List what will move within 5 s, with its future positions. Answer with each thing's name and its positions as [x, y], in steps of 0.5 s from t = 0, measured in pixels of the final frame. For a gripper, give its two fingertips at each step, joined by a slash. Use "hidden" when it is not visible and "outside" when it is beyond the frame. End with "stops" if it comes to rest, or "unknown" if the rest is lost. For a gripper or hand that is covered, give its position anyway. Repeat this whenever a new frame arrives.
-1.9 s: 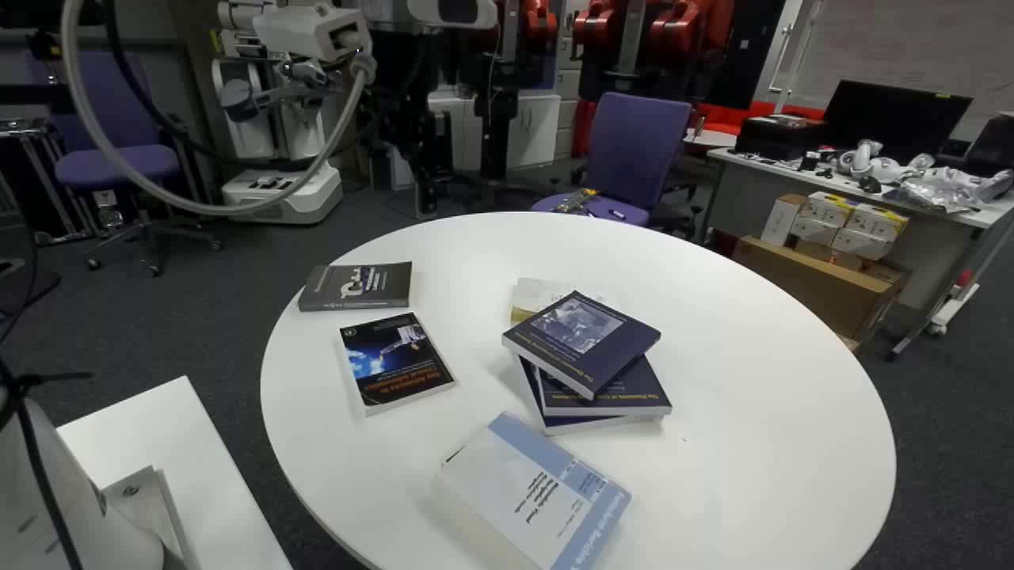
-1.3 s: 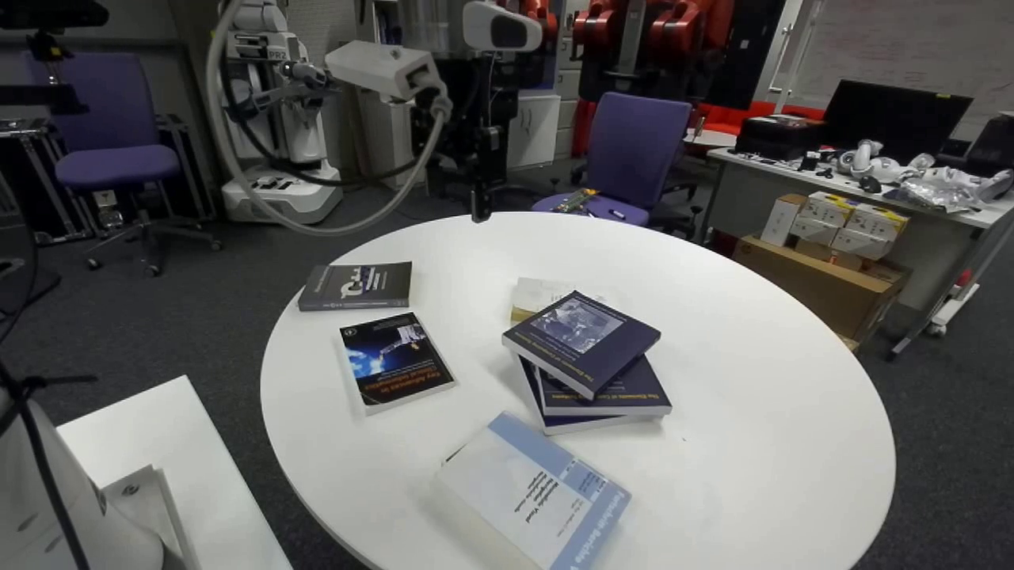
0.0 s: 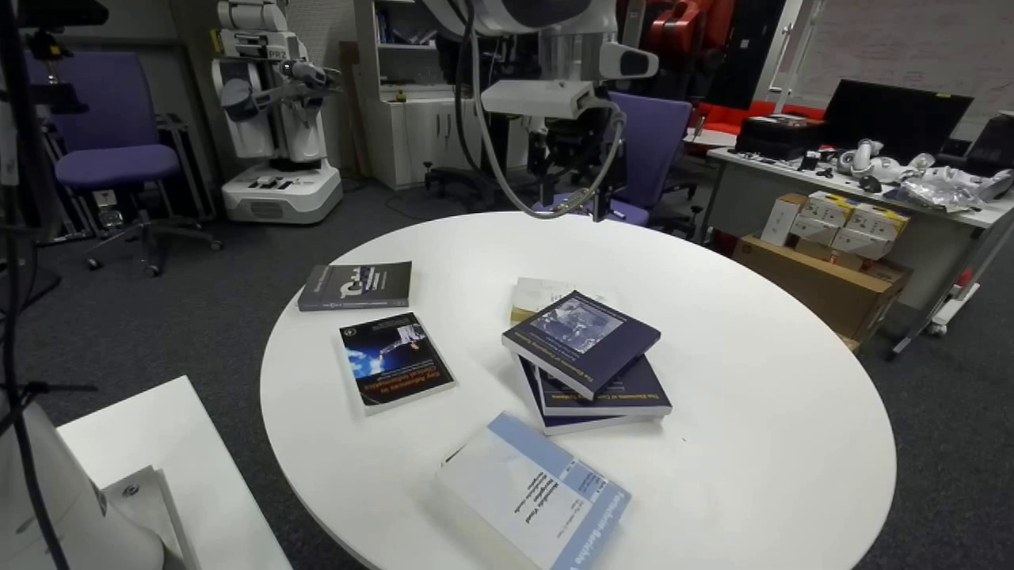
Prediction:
gripper: [601, 222]/[552, 208] [632, 246]/[584, 231] [656, 271]/[612, 258] [652, 276]/[614, 264] [656, 281]/[619, 274] [654, 284]/[618, 278] [658, 292]/[621, 285] [645, 317]/[610, 308] [639, 313]/[605, 304] [638, 312]/[606, 302] [629, 318]/[596, 306]

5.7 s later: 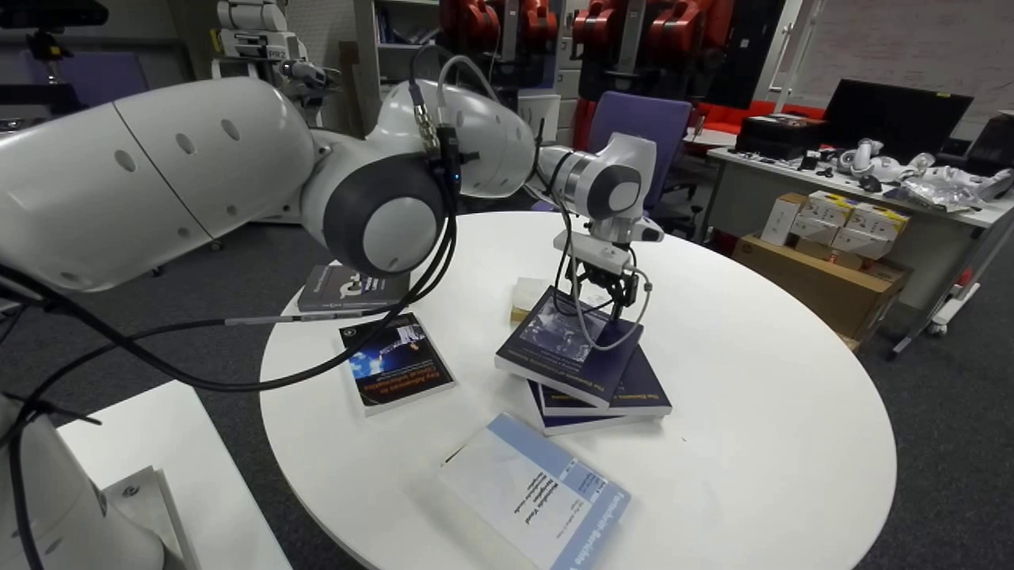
gripper: [613, 320]/[577, 303] [622, 317]/[583, 303] [633, 310]/[592, 302] [612, 314]/[572, 304] [590, 321]/[550, 308] [590, 320]/[551, 308] [587, 321]/[548, 311] [600, 320]/[560, 316] [607, 312]/[565, 306] [624, 260]/[580, 257] [602, 235]/[555, 232]

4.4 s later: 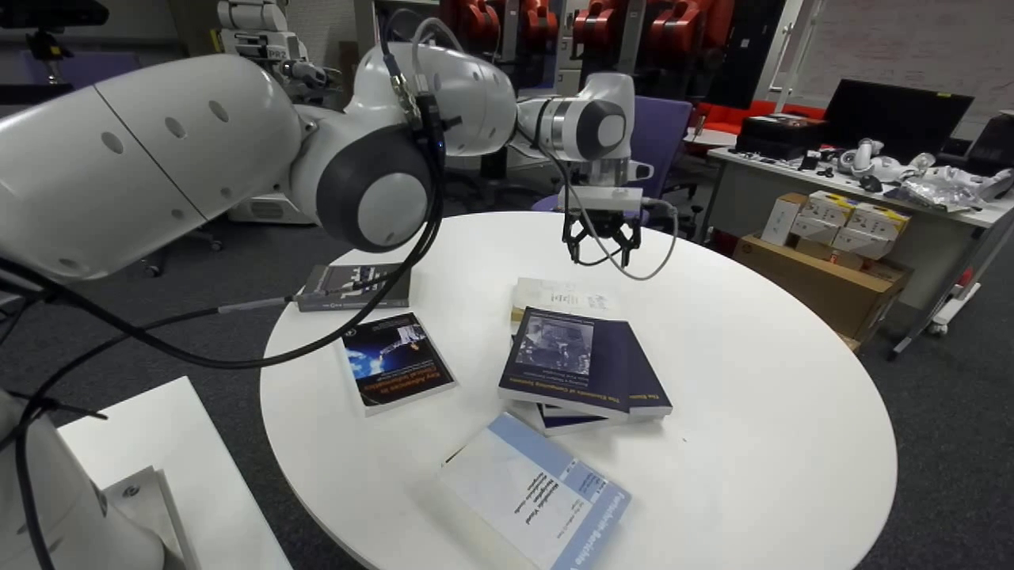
gripper: [622, 269]/[579, 265] [608, 237]/[561, 235] [596, 231]/[549, 227] [599, 236]/[553, 234] [594, 245]/[551, 245] [568, 254]/[525, 253] [543, 265]/[499, 261] [511, 289]/[465, 280] [496, 331]/[447, 320] [490, 336]/[442, 325] [485, 345]/[438, 334]

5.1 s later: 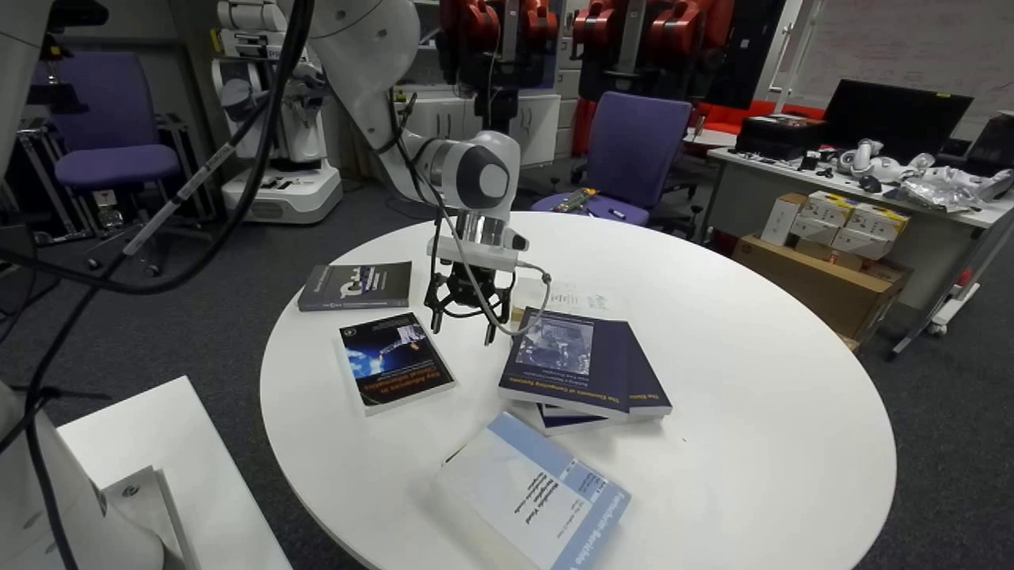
navy book with cover picture: [566, 363] [578, 365] [589, 367] [601, 369] [607, 369] [607, 369] [607, 369] [607, 369] [607, 369] [607, 369] [599, 368]
gripper: [487, 345]/[440, 334] [493, 351]/[447, 341] [510, 366]/[468, 353] [534, 380]/[495, 363] [526, 374]/[486, 358] [538, 354]/[496, 339] [574, 361]/[537, 338] [614, 362]/[588, 336] [657, 367]/[640, 342] [680, 374]/[662, 351] [665, 375]/[644, 350]

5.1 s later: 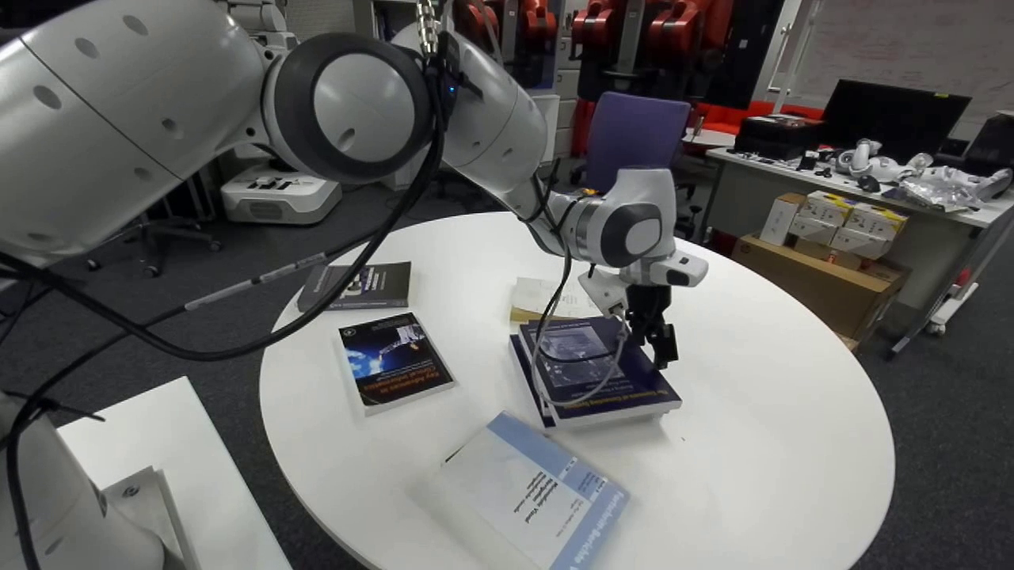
navy book with cover picture: [597, 367] [585, 366] [584, 366] [582, 366] [570, 364] [558, 362] [551, 361] stops
navy paperback book: [593, 369] [593, 369] [592, 369] [590, 369] [578, 366] [566, 364] [559, 363] stops
navy paperback book: [583, 378] [583, 378] [583, 378] [582, 378] [574, 376] [565, 374] [559, 372] stops
gripper: [661, 374]/[640, 348] [644, 368]/[620, 340] [672, 356]/[647, 328] [664, 380]/[640, 352] [662, 384]/[639, 355] [638, 382]/[612, 352] [620, 382]/[595, 350] [633, 372]/[614, 341] [641, 363]/[625, 337] [623, 375]/[607, 348] [610, 370]/[595, 340]

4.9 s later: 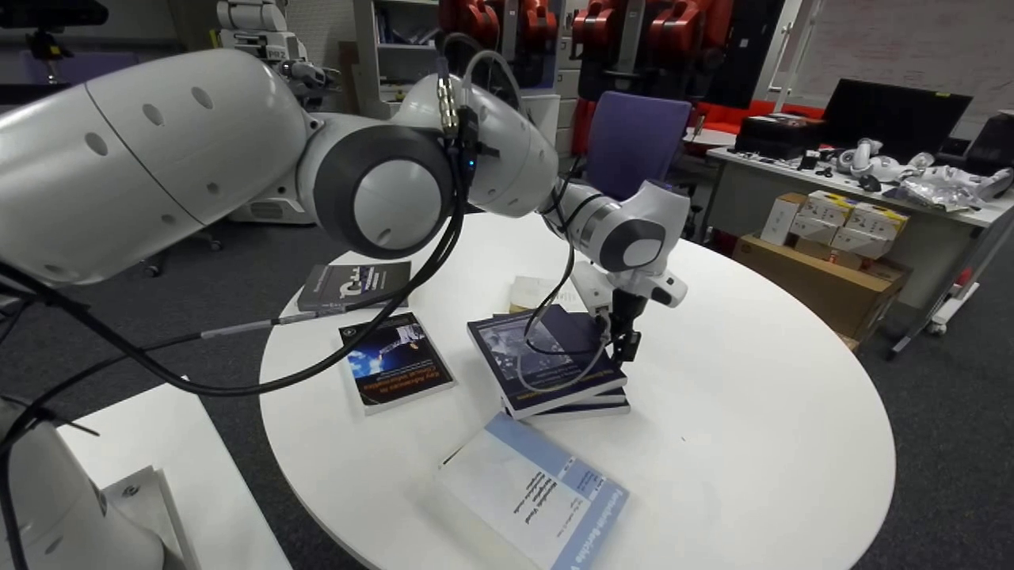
navy book with cover picture: [545, 361] [535, 361] [531, 361] [522, 361] stops
navy paperback book: [555, 361] [546, 358] [542, 358] [533, 356] stops
navy paperback book: [556, 370] [549, 369] [545, 367] [538, 366] stops
gripper: [613, 371]/[597, 341] [596, 363]/[579, 331] [592, 357]/[574, 325] [580, 350]/[560, 318] [568, 346]/[546, 314] [571, 322]/[542, 295] [532, 283]/[493, 261] [476, 300]/[433, 279] [456, 320]/[411, 298] [457, 337]/[408, 322] [419, 373]/[365, 360]

